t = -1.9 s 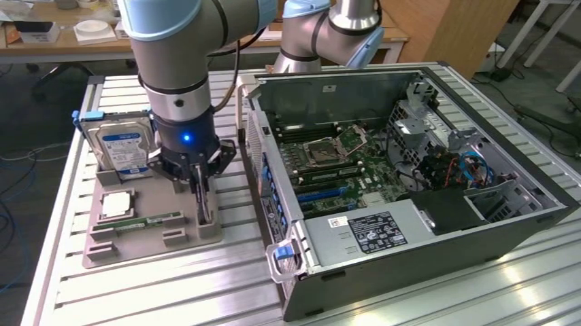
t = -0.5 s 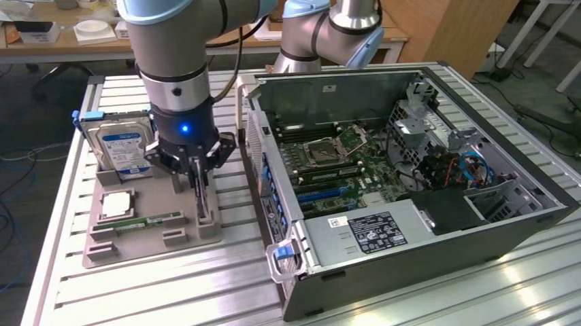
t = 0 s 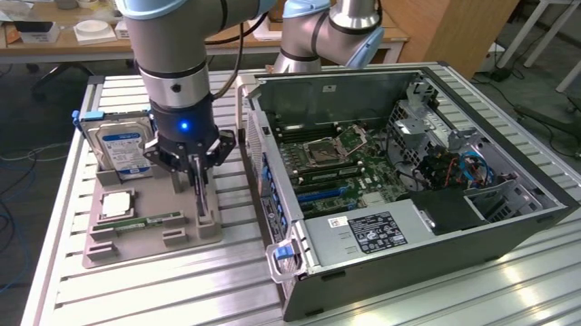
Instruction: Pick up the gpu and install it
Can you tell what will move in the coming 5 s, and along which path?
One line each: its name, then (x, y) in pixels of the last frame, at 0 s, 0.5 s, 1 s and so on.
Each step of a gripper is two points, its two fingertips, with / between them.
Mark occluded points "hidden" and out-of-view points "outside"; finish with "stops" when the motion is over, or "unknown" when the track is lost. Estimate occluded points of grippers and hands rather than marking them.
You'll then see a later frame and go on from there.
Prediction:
graphics card: (199, 181) (198, 179) (198, 177) (197, 175) (197, 173) (196, 169) (195, 163) (193, 156) (192, 148) (191, 142) (190, 136)
gripper: (205, 181)/(194, 183) (204, 179)/(194, 181) (204, 178)/(193, 179) (203, 176)/(193, 178) (203, 174)/(193, 175) (202, 170)/(192, 172) (202, 165)/(191, 166) (200, 160)/(189, 161) (199, 153)/(188, 155) (198, 148)/(187, 150) (197, 144)/(186, 146)

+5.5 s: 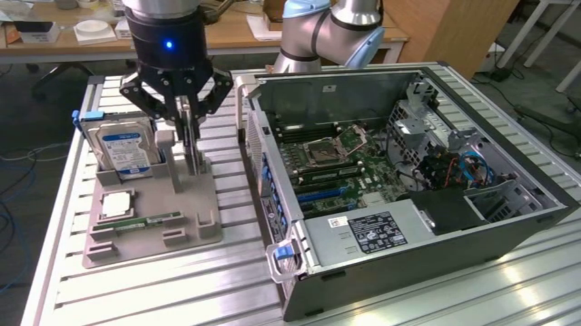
graphics card: (189, 129) (186, 120) (184, 110) (182, 101) (181, 94) (180, 87) (178, 80) (180, 79) (182, 80) (184, 80) (192, 80)
gripper: (196, 137)/(184, 139) (193, 129)/(181, 131) (192, 122)/(179, 123) (190, 114)/(177, 116) (189, 107)/(176, 108) (187, 100)/(174, 101) (186, 94)/(172, 95) (186, 95)/(172, 95) (186, 97)/(172, 98) (188, 97)/(174, 98) (199, 96)/(185, 97)

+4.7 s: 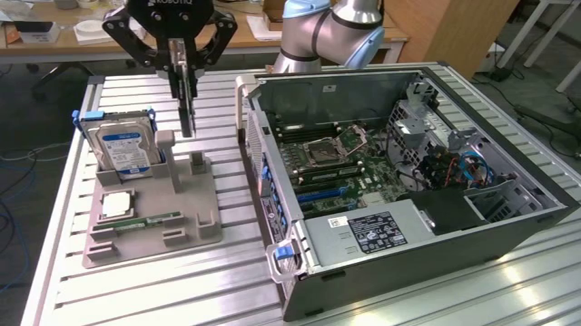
graphics card: (184, 81) (197, 80) (209, 79) (217, 79) (225, 79) (233, 79) (239, 79) (245, 79) (251, 79) (259, 79) (265, 79)
gripper: (191, 97)/(178, 97) (204, 96)/(190, 97) (214, 95)/(201, 96) (222, 95)/(209, 95) (230, 94)/(217, 95) (236, 94)/(224, 95) (243, 94)/(230, 95) (248, 94)/(236, 94) (254, 93)/(242, 94) (260, 93)/(248, 94) (266, 93)/(255, 93)

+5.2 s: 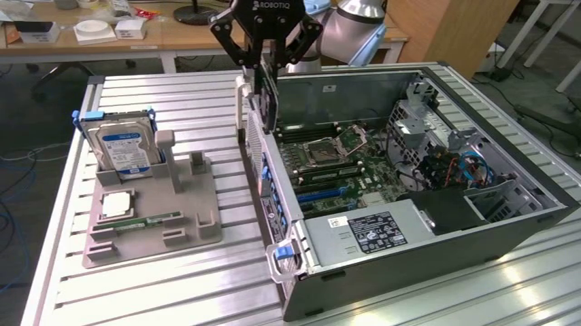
graphics card: (267, 79) (273, 79) (278, 80) (282, 80) (285, 80) (289, 81) (296, 81) (304, 81) (311, 82) (318, 82) (326, 83)
gripper: (269, 93)/(257, 93) (274, 92)/(263, 93) (279, 92)/(268, 93) (283, 92)/(272, 93) (286, 92)/(274, 93) (290, 94)/(278, 94) (295, 94)/(284, 94) (302, 94)/(291, 94) (310, 94)/(299, 94) (318, 93)/(307, 94) (326, 93)/(316, 93)

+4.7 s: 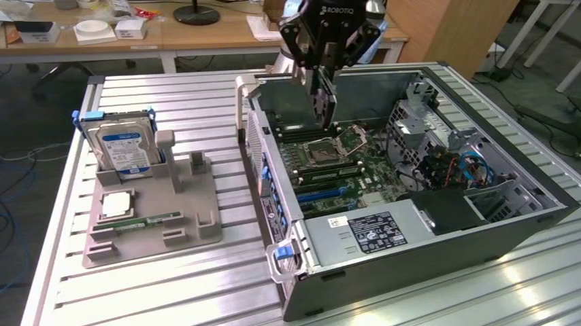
graphics card: (321, 82) (328, 83) (336, 84) (343, 84) (349, 84) (355, 85) (361, 86) (367, 86) (371, 86) stops
gripper: (322, 93)/(311, 94) (329, 93)/(319, 93) (336, 93)/(326, 93) (343, 93)/(333, 93) (350, 93)/(340, 93) (356, 93)/(346, 93) (362, 92)/(353, 93) (369, 92)/(359, 93) (374, 92)/(364, 93) stops

